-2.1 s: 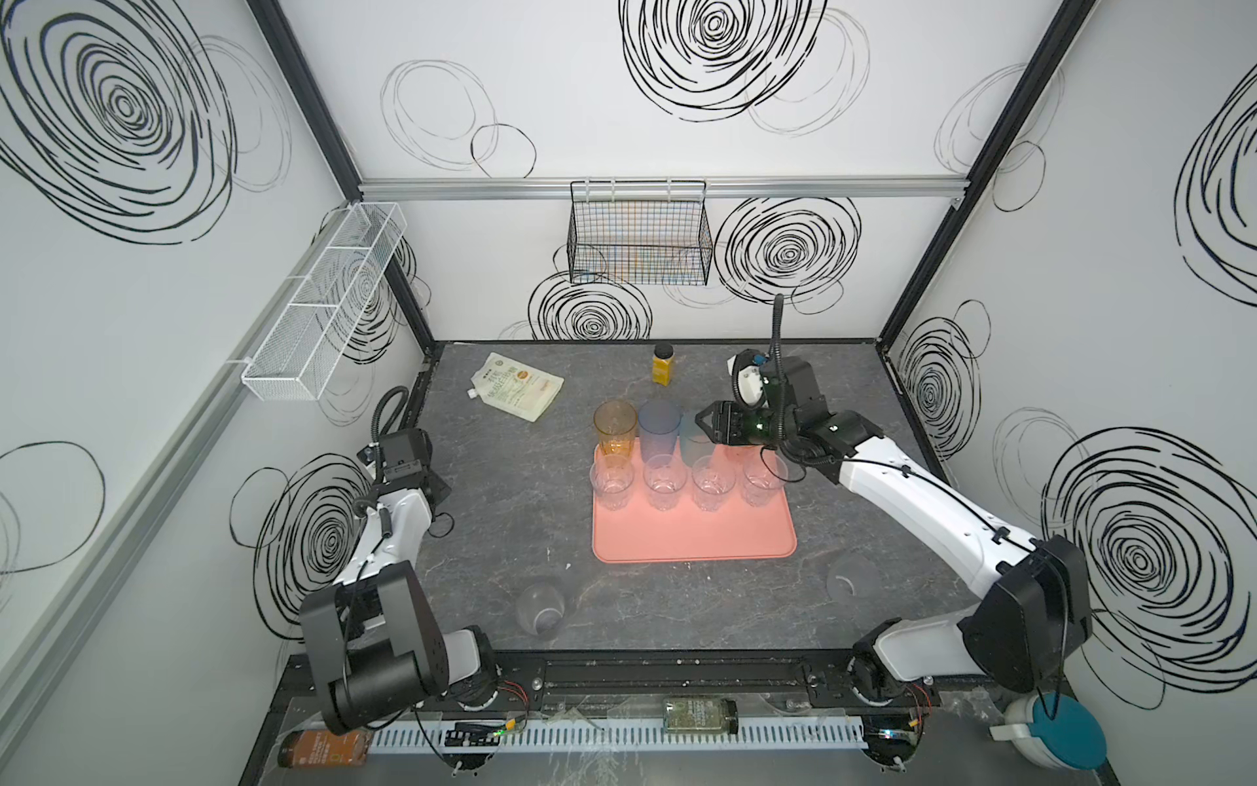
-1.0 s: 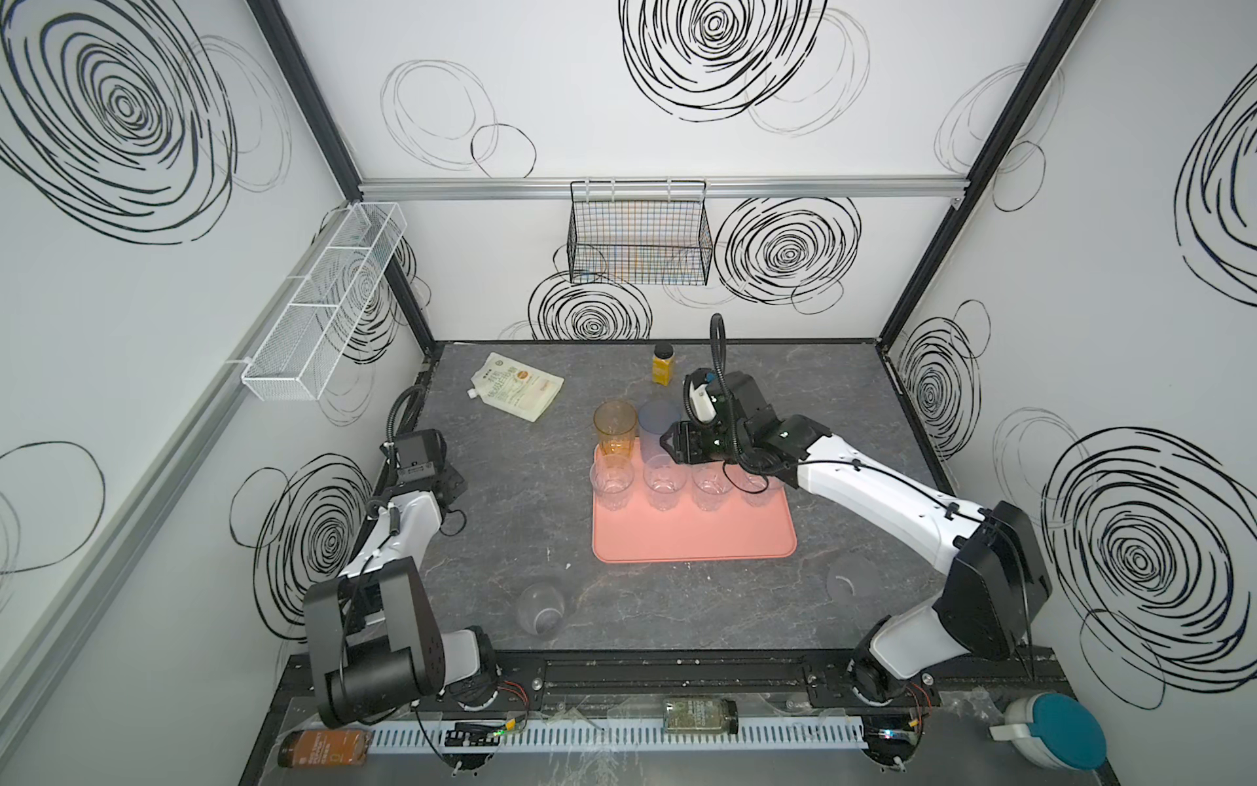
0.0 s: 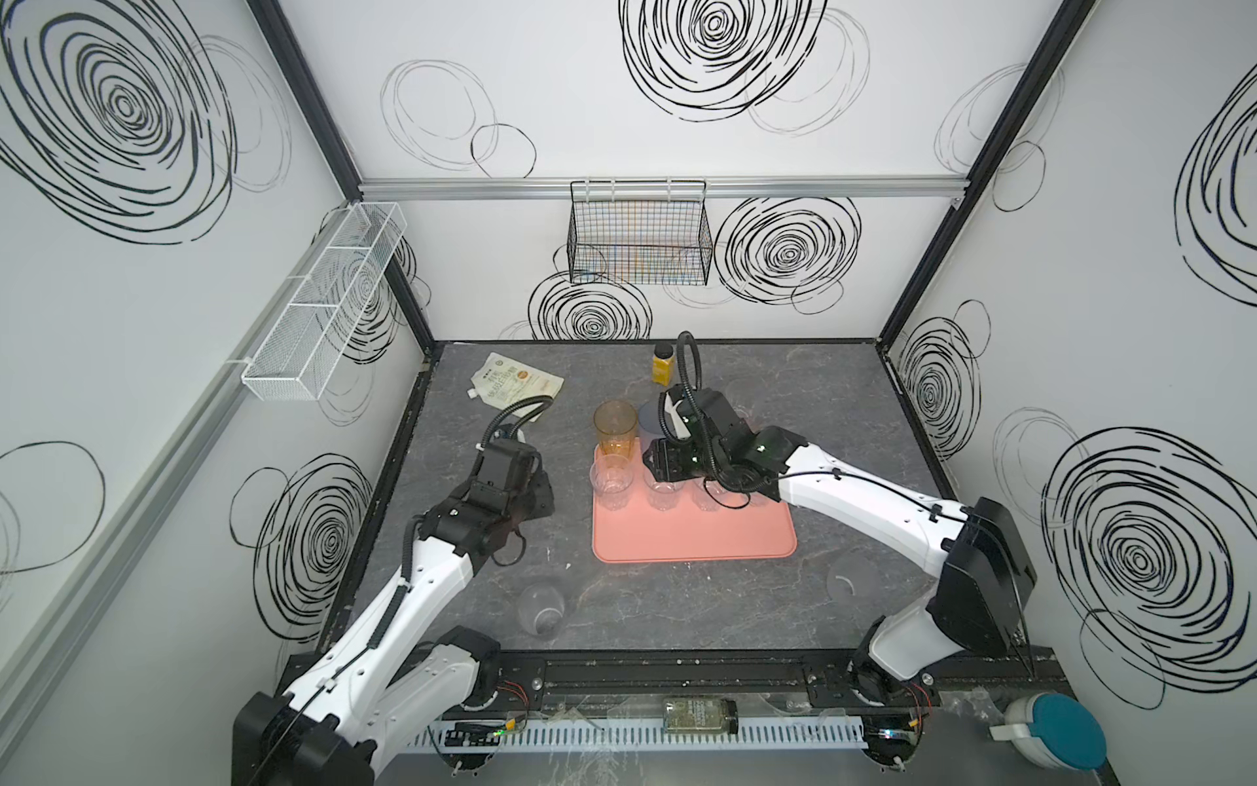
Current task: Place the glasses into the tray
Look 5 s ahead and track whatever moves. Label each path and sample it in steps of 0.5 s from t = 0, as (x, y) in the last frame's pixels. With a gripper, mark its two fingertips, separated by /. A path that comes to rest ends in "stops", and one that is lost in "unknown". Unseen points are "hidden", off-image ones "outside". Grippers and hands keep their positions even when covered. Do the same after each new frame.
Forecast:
clear faceted glass: (534, 501) hidden hidden hidden (613, 527) stops
left gripper: (530, 489)/(546, 505) (587, 521)/(593, 540) (623, 530)/(626, 550) (631, 529)/(633, 549) (631, 504)/(634, 534) (613, 463)/(613, 497) (579, 460)/(582, 496) (570, 461)/(576, 497) (564, 458)/(570, 493) (560, 452)/(567, 488) (556, 446)/(564, 484)
right gripper: (644, 454)/(656, 477) (644, 456)/(656, 479) (666, 453)/(673, 479) (686, 449)/(690, 478) (694, 450)/(700, 479) (733, 455)/(738, 485) (712, 493)/(719, 525) (643, 522)/(652, 556) (642, 514)/(651, 546) (670, 498)/(680, 530) (690, 493)/(698, 527)

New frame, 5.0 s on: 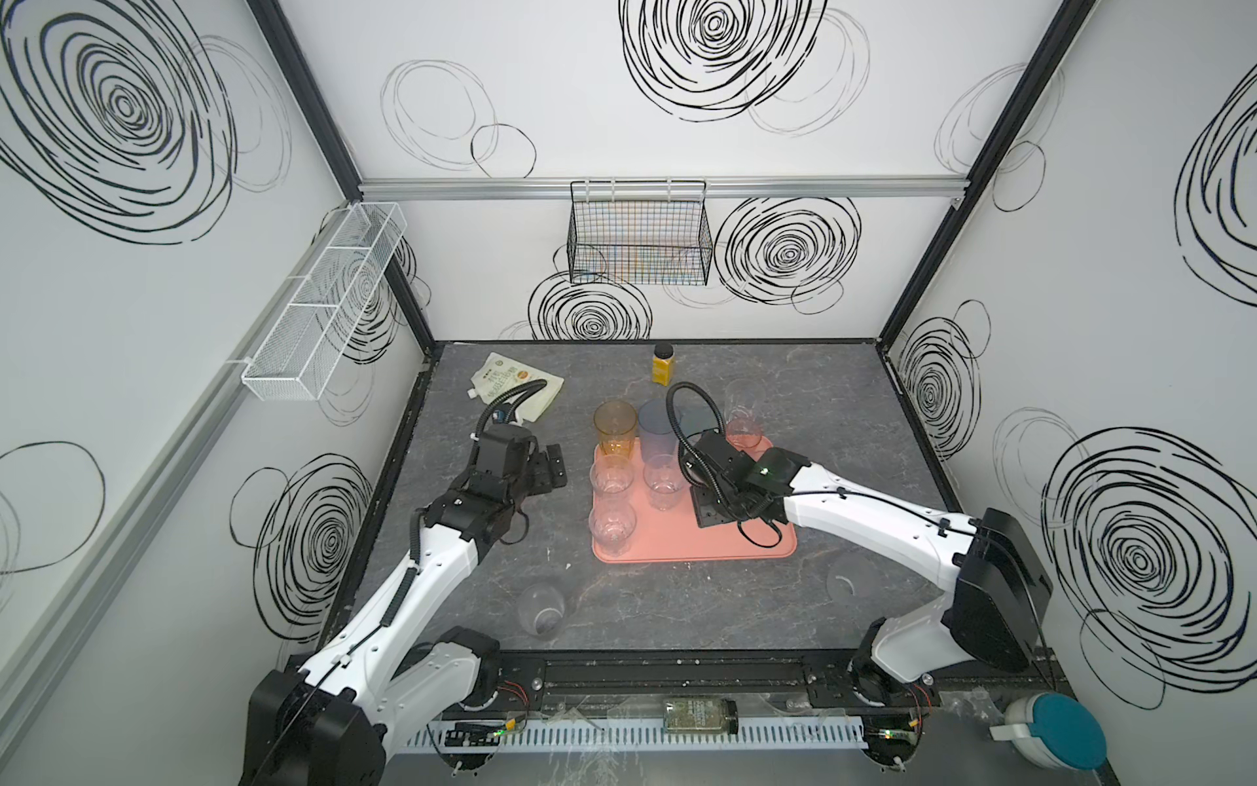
clear faceted glass: (742, 419) (742, 419) (742, 419) (742, 419) (744, 417) (749, 409) (749, 388) (679, 489) (672, 530) stops
left gripper: (556, 446)/(564, 483) (549, 453)/(559, 489) (562, 449)/(569, 487) (596, 444)/(598, 482) (628, 450)/(622, 490) (626, 451)/(620, 491) (616, 448)/(612, 490) (614, 486)/(610, 531) (608, 495)/(604, 538) stops
right gripper: (691, 493)/(699, 527) (763, 454)/(765, 487) (806, 420)/(799, 450) (776, 385)/(767, 409) (765, 390)/(759, 407) (769, 385)/(764, 401) (773, 379)/(769, 397) (704, 473)/(706, 492) (683, 514)/(690, 533) (675, 517)/(683, 537) (666, 513)/(675, 535)

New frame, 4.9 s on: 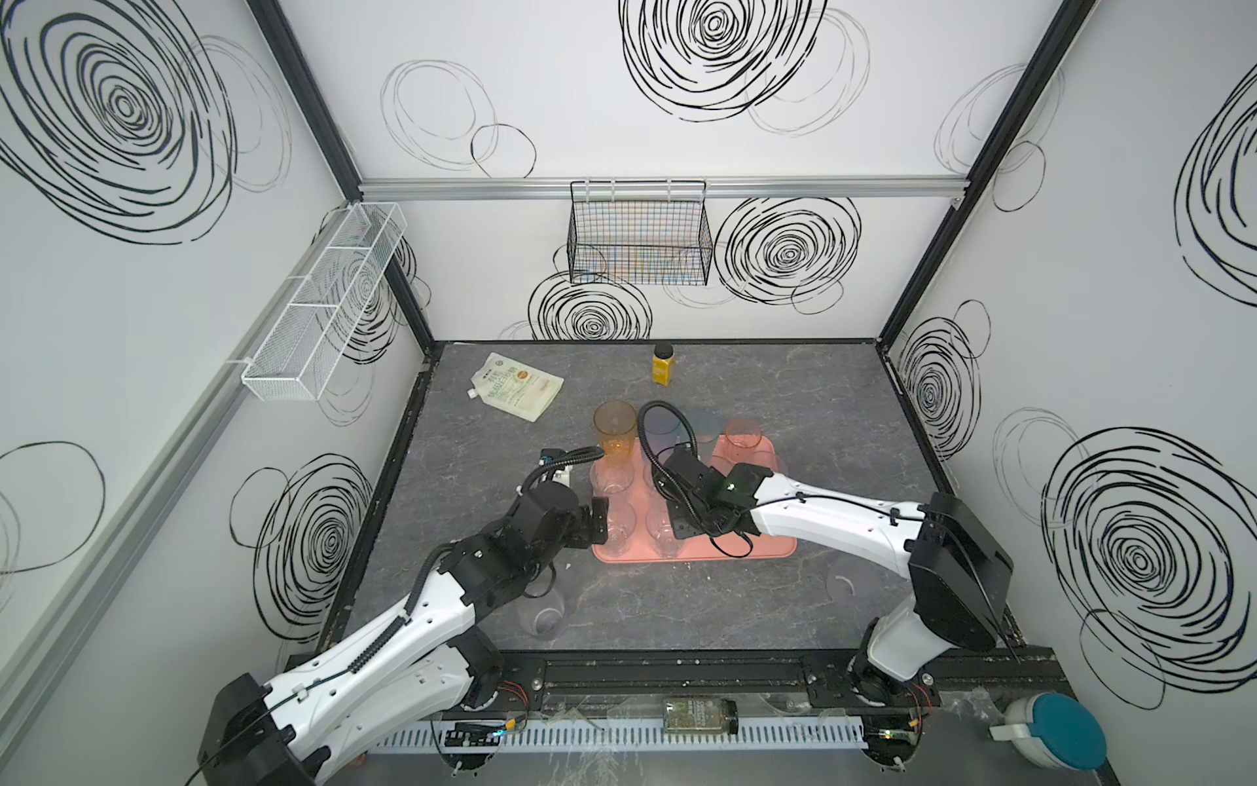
frosted clear glass: (542, 609) (542, 609) (542, 609) (543, 603) (549, 570) (560, 533) (651, 474) (715, 488) (728, 513) (717, 524) (715, 525)
left gripper: (607, 499)/(603, 542) (582, 475)/(583, 518) (522, 451)/(535, 488) (509, 446)/(524, 481) (507, 442)/(523, 477) (506, 422)/(523, 459) (590, 439)/(590, 484) (678, 492)/(666, 541) (694, 521)/(681, 570) (682, 518)/(670, 565) (682, 515)/(670, 562)
right gripper: (670, 517)/(678, 538) (652, 496)/(663, 524) (570, 542)/(588, 566) (536, 580)/(554, 597) (547, 572)/(562, 588) (567, 530)/(580, 548) (671, 467)/(678, 488) (737, 482)/(743, 505) (742, 505)/(749, 527) (723, 515)/(730, 536) (722, 507)/(729, 531)

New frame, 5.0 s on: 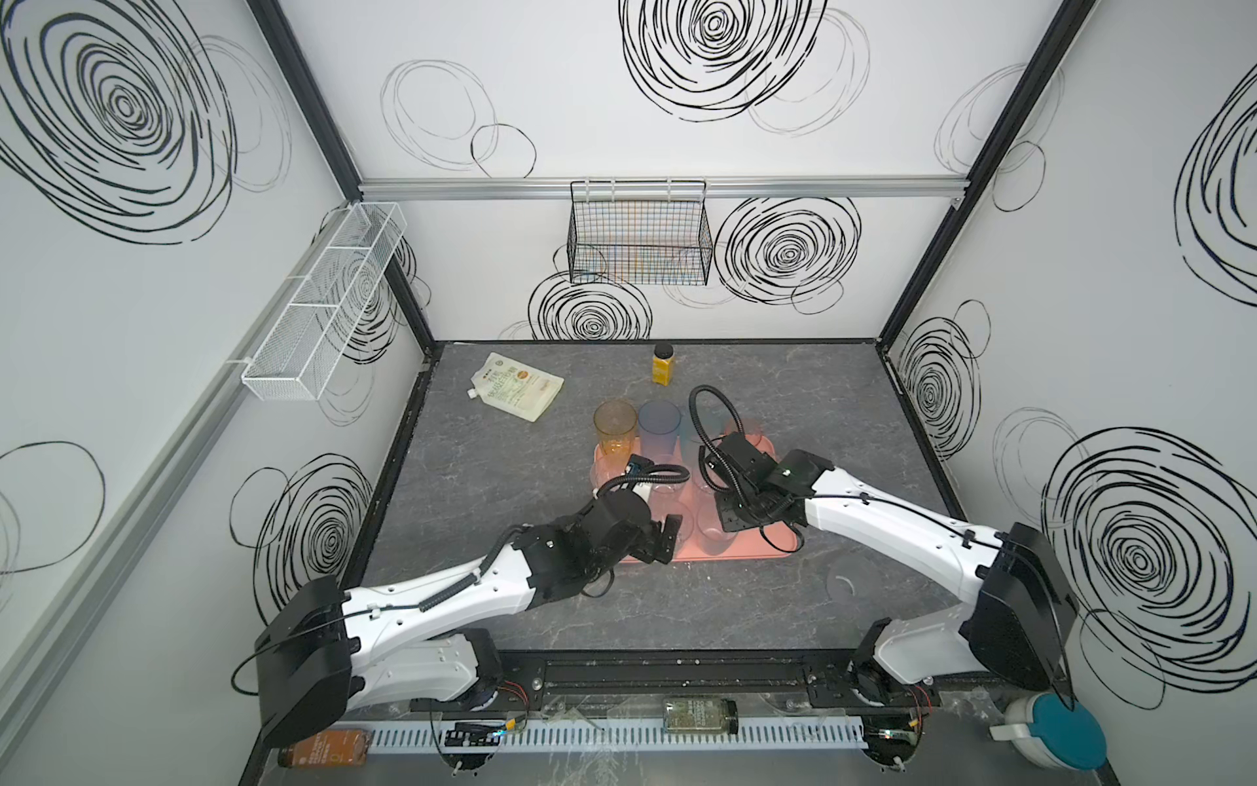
small clear glass: (845, 582) (845, 582) (845, 582) (840, 576) (807, 542) (771, 530) stops
left gripper: (680, 515)/(668, 562) (716, 517)/(701, 566) (691, 500)/(677, 549) (675, 494)/(661, 543) (653, 477)/(642, 528) (642, 479)/(632, 528) (641, 482)/(629, 532) (588, 449)/(588, 496) (495, 467)/(542, 469) (452, 490)/(516, 480) (450, 474)/(511, 461)
right gripper: (717, 507)/(725, 531) (792, 503)/(795, 531) (804, 541)/(816, 564) (805, 549)/(818, 568) (782, 521)/(788, 540) (749, 513)/(754, 534) (741, 514)/(746, 537) (785, 444)/(782, 475) (837, 437)/(846, 458) (845, 448)/(873, 457) (837, 447)/(876, 452)

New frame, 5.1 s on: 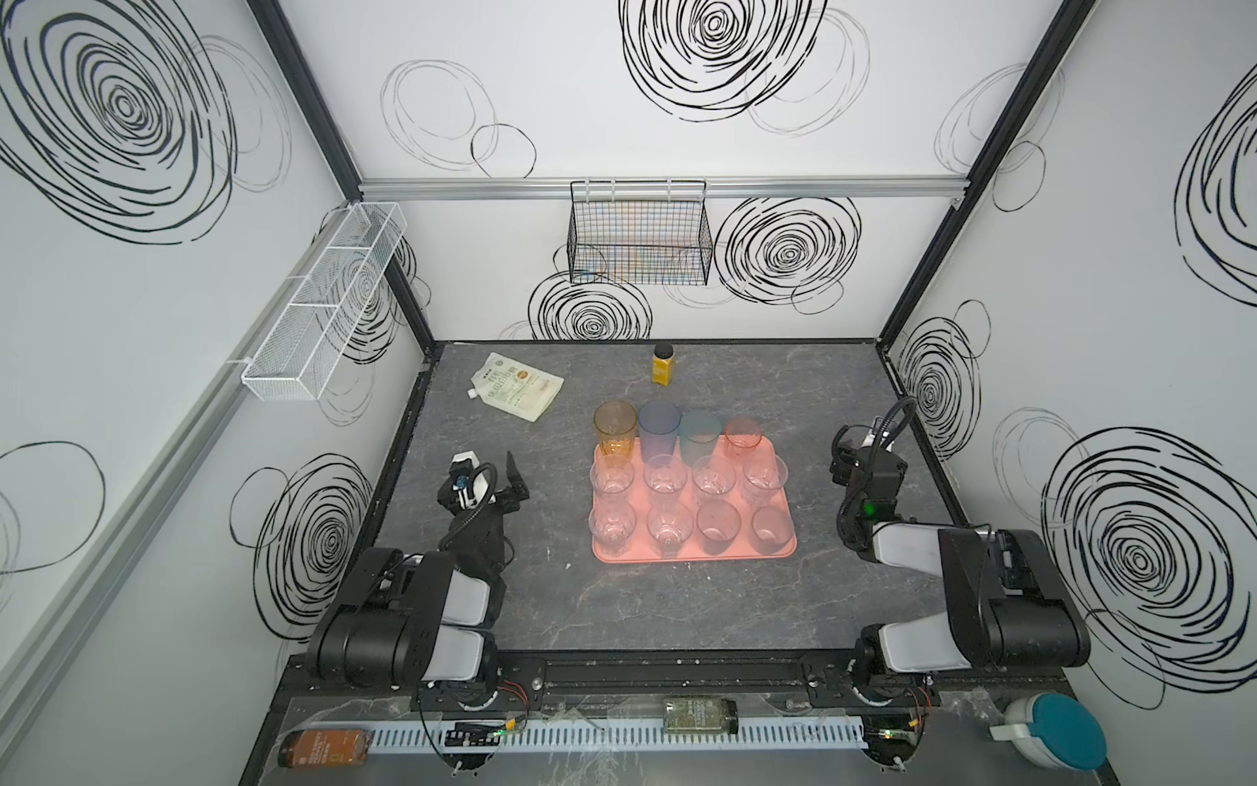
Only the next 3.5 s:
left gripper: (452, 466)/(511, 452) (465, 453)/(520, 442) stops

